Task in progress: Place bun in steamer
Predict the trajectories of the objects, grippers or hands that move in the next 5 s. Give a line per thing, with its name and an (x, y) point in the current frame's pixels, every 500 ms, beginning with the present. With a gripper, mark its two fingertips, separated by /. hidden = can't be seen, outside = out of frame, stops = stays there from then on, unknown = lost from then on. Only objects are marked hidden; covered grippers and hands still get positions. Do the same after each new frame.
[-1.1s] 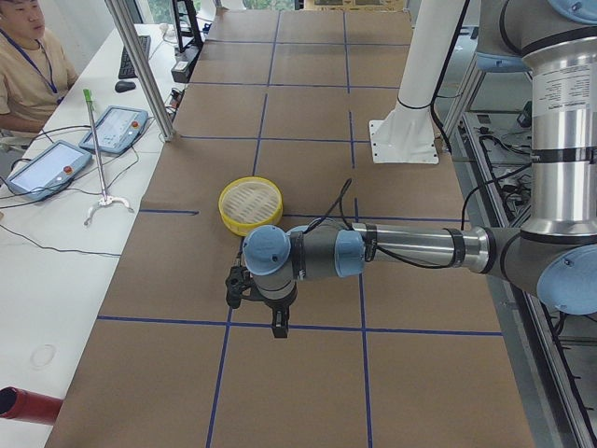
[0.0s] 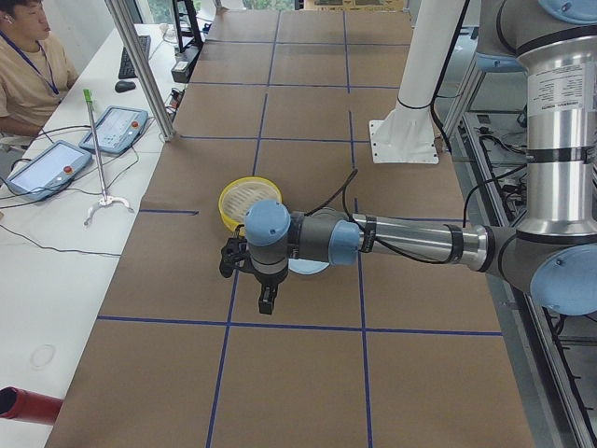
small white bun: hidden (309, 250) (309, 250) (309, 250) (309, 250) (309, 250) (302, 242) (281, 221) (263, 201) (258, 201) (256, 202)
black robot gripper: (265, 314)/(268, 305) (272, 279)/(275, 270) (286, 261)/(288, 252) (297, 257)/(299, 249) (300, 256)/(302, 248) (303, 255)/(305, 248) (298, 246)/(300, 240) (279, 225)/(281, 219) (262, 206)/(263, 200) (257, 207)/(258, 200) (255, 208)/(256, 201)

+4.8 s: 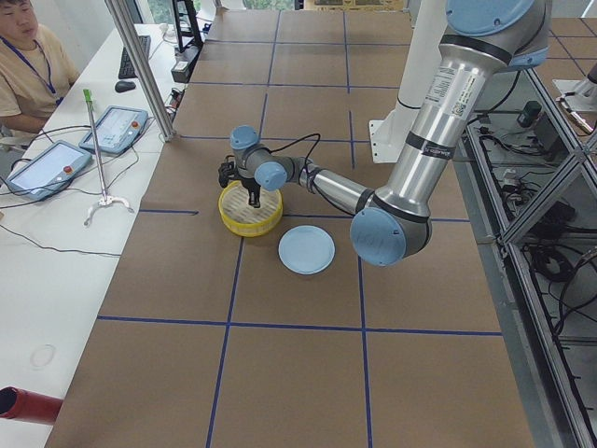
black robot gripper: (255, 207)/(256, 201) (255, 208)/(256, 201) (256, 210)/(257, 201) (255, 210)/(256, 201) (253, 221)/(254, 212) (253, 256)/(255, 247) (254, 291)/(256, 282) (259, 315)/(261, 306) (269, 329)/(270, 320) (272, 332)/(273, 323) (275, 332)/(276, 323)

